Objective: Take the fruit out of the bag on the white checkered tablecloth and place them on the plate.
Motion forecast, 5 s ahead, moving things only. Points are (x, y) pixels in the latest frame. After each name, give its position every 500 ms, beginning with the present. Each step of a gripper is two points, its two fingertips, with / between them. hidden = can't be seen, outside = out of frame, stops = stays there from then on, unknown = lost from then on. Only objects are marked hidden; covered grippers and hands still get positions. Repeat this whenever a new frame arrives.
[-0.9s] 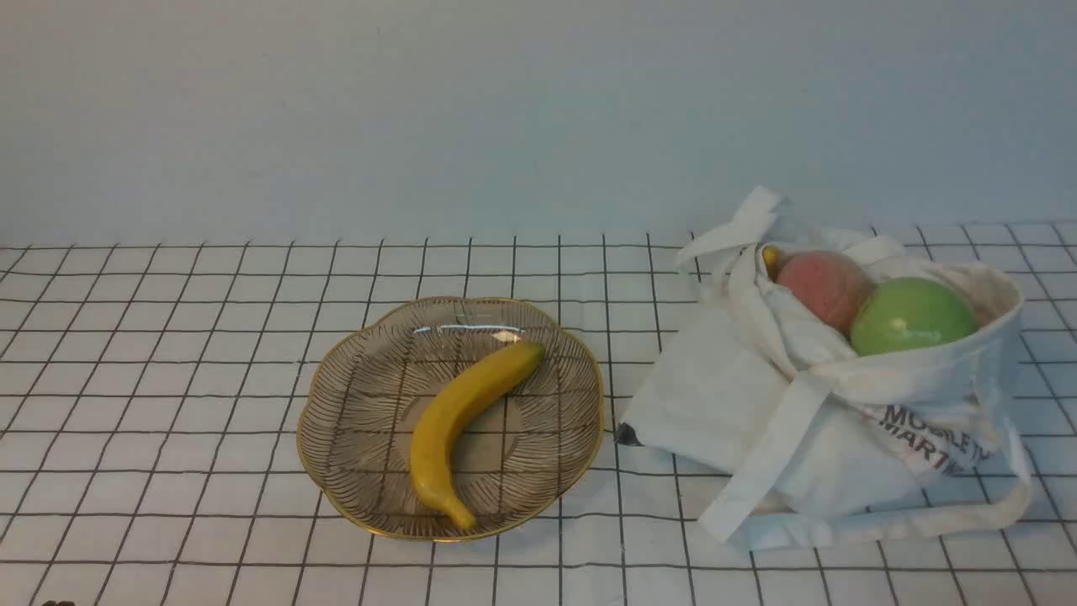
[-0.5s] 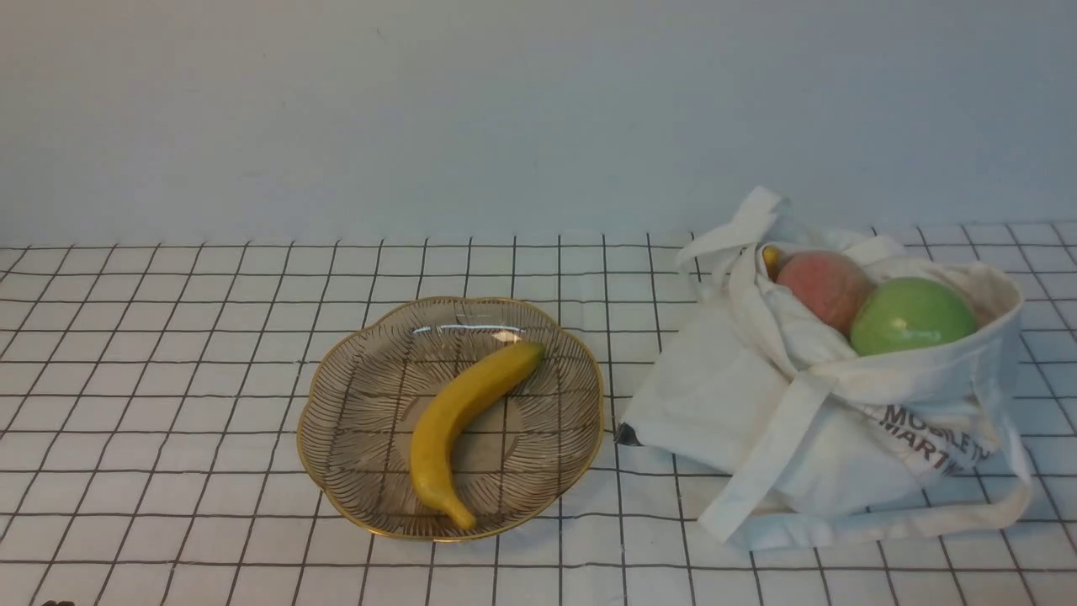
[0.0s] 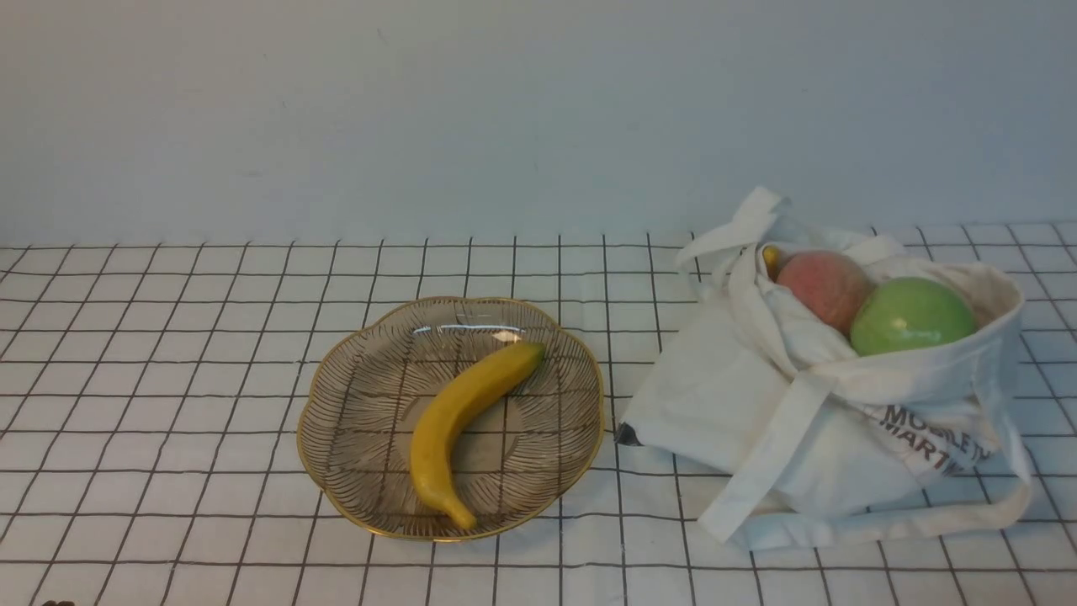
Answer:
green apple: (914, 328) (914, 328) (914, 328) (914, 328) (914, 328) (914, 328) (915, 344) (903, 257) (640, 261) (524, 379) (528, 412)
robot's right gripper: outside outside outside outside (1039, 212)/(1054, 213) (860, 271)/(951, 267) (864, 321)/(951, 315) (865, 252)/(945, 249) (625, 166)/(689, 159) (472, 381)/(525, 354) (485, 359)/(558, 326)

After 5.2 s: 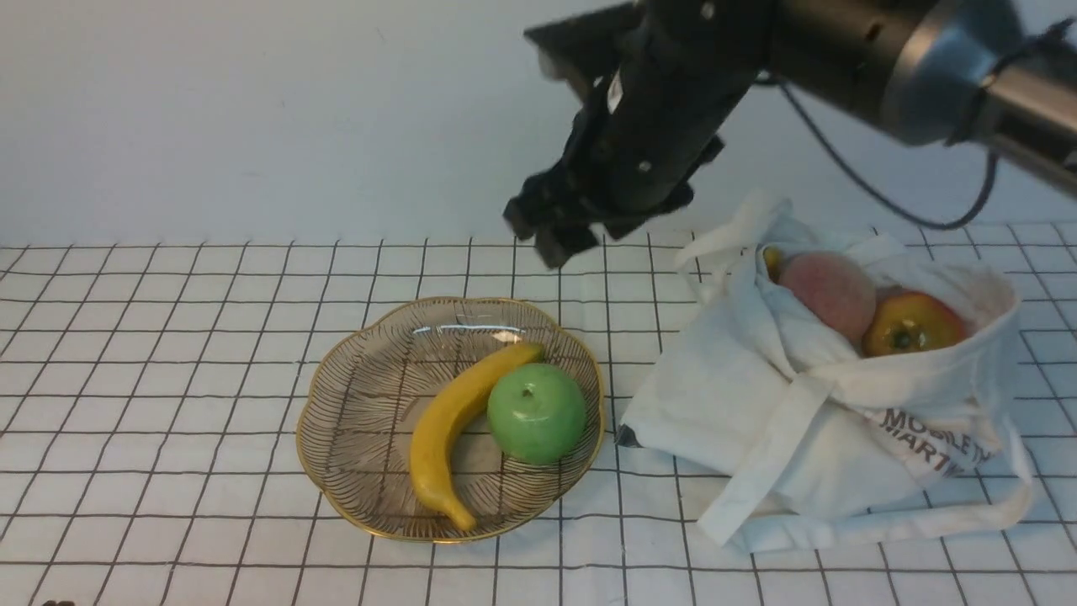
robot's right gripper: (544, 257)/(599, 232) outside outside outside outside outside outside stops

